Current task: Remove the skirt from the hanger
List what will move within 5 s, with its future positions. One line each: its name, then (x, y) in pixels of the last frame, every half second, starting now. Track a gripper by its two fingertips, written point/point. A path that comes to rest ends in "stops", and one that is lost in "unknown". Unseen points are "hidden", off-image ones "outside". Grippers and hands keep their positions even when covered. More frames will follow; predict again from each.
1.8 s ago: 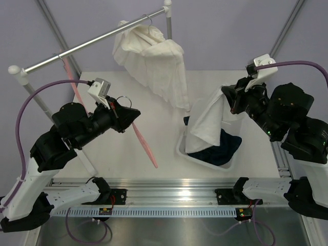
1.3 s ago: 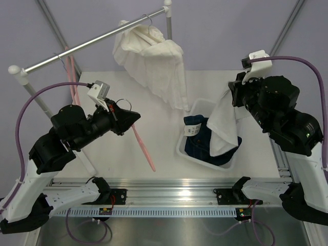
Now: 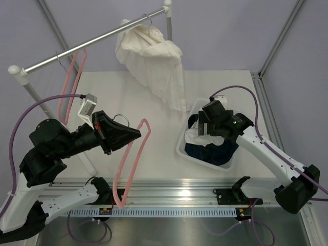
pink hanger: (131, 162) (127, 177) (121, 183) (120, 184) (126, 171) (134, 154) (147, 149) (151, 129) (136, 91) (122, 71) (118, 66)
robot's left gripper: (141, 132)/(141, 133) (143, 149)/(143, 149) (135, 155)/(134, 155) (134, 155)/(134, 155) (138, 146)/(138, 146) (139, 135)/(145, 143) (123, 132)/(133, 138) (90, 127)/(103, 126) (98, 141)/(109, 139) (104, 144)/(116, 142) (104, 144)/(116, 143)
robot's right gripper: (203, 131)/(222, 130) (191, 126)/(203, 116) (183, 147)/(181, 133) (177, 150)/(171, 141) (173, 151)/(173, 150) (177, 146)/(177, 146) (187, 144)/(187, 144) (198, 149)/(199, 148) (159, 97)/(159, 97) (144, 78)/(144, 78) (141, 80)/(141, 80)

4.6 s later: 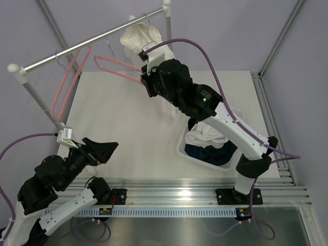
pink hanger: (122, 70) (117, 65) (108, 68) (102, 64) (105, 67) stops
cream pleated skirt: (152, 64) (153, 64) (152, 64) (153, 64) (153, 64) (153, 64) (152, 63) (151, 63) (148, 64) (151, 66) (163, 84)
cream hanger: (150, 42) (150, 42) (150, 42) (150, 42) (150, 42) (150, 42) (149, 41) (145, 41) (143, 42) (145, 39) (154, 58)
pink hanger: (71, 85) (72, 86) (72, 86) (75, 83) (78, 83) (77, 84) (74, 83) (72, 83) (73, 85) stops
robot's left gripper: (105, 144)/(117, 142) (104, 145)/(115, 143) (106, 145)/(117, 144) (112, 149)/(124, 149) (118, 153)/(129, 153) (130, 152)/(143, 152) (129, 151)/(142, 152) (128, 151)/(141, 153) (128, 150)/(141, 152) (130, 150)/(142, 152) (136, 143)/(145, 146)
robot's right gripper: (143, 79)/(144, 79) (140, 78)/(140, 78) (129, 79)/(129, 78) (130, 84)/(151, 73) (176, 55)/(198, 46) (168, 66)/(184, 56) (164, 57)/(170, 53) (163, 57)/(164, 56) (161, 58)/(163, 57) (166, 47)/(167, 46) (173, 59)/(174, 58)

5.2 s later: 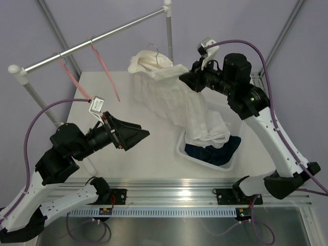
cream pleated skirt: (171, 96) (173, 128) (171, 131) (169, 134) (168, 135) (168, 134) (171, 135) (177, 136) (191, 139) (200, 113) (230, 69)
cream hanger: (160, 71) (167, 115) (165, 118) (162, 122) (161, 121) (158, 116) (157, 116) (159, 114) (165, 128) (154, 141) (128, 152)
robot's left gripper: (141, 127)/(149, 132) (157, 108)/(169, 111) (154, 102)/(167, 105) (159, 100)/(168, 102) (160, 98)/(160, 98) (156, 93)/(156, 93) (155, 94)/(155, 94) (152, 88)/(152, 89) (158, 89)/(158, 89) (136, 100)/(136, 100) (115, 104)/(115, 104)
robot's right gripper: (180, 76)/(182, 75) (192, 117)/(193, 116) (191, 122)/(193, 120) (188, 126)/(189, 124) (183, 130)/(194, 115) (189, 144)/(200, 128) (199, 141)/(199, 141) (220, 145)/(220, 145) (219, 145)/(219, 145) (208, 79)/(208, 79) (233, 30)/(233, 30)

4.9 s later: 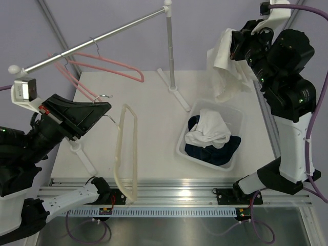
cream pleated skirt: (231, 67) (228, 83) (243, 86) (246, 107) (216, 124) (211, 136) (211, 139) stops
cream hanger: (126, 153) (145, 146) (148, 145) (150, 146) (150, 148) (153, 148) (161, 147) (168, 148) (169, 139) (172, 131) (166, 126)
robot's left gripper: (109, 103)/(109, 103) (133, 107)/(133, 107) (136, 108)/(136, 108) (140, 109)/(140, 109) (139, 111)/(139, 111) (144, 113)/(144, 113) (149, 114)/(149, 114) (163, 115)/(163, 115) (165, 106)/(165, 106) (169, 101)/(169, 101) (164, 99)/(164, 99)
robot's right gripper: (230, 33)/(230, 33) (245, 31)/(245, 31) (265, 40)/(265, 40) (262, 57)/(262, 57) (229, 92)/(229, 92) (213, 127)/(213, 127) (205, 128)/(223, 131) (208, 115)/(226, 115) (202, 131)/(211, 123) (192, 141)/(201, 133) (190, 139)/(190, 139)

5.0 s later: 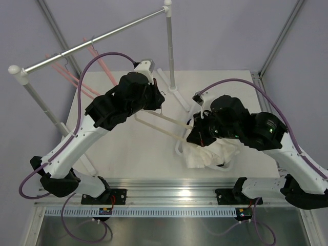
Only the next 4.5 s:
cream hanger: (166, 126) (164, 120) (168, 117) (160, 96) (134, 64) (122, 54) (123, 56) (127, 56) stops
robot's left gripper: (163, 99)/(163, 99) (154, 98)/(158, 98) (143, 101)/(164, 97) (132, 114)/(144, 117) (135, 137)/(144, 143) (131, 141)/(140, 147) (128, 143)/(139, 148) (135, 148)/(147, 152) (145, 162)/(157, 164) (156, 168)/(157, 173)
robot's right gripper: (188, 139)/(189, 139) (179, 137)/(179, 136) (181, 136)/(181, 136) (186, 118)/(187, 117) (154, 80)/(154, 80) (147, 72)/(148, 71) (144, 75)/(149, 72) (157, 81)/(176, 73) (194, 132)/(212, 128) (202, 155)/(213, 151)

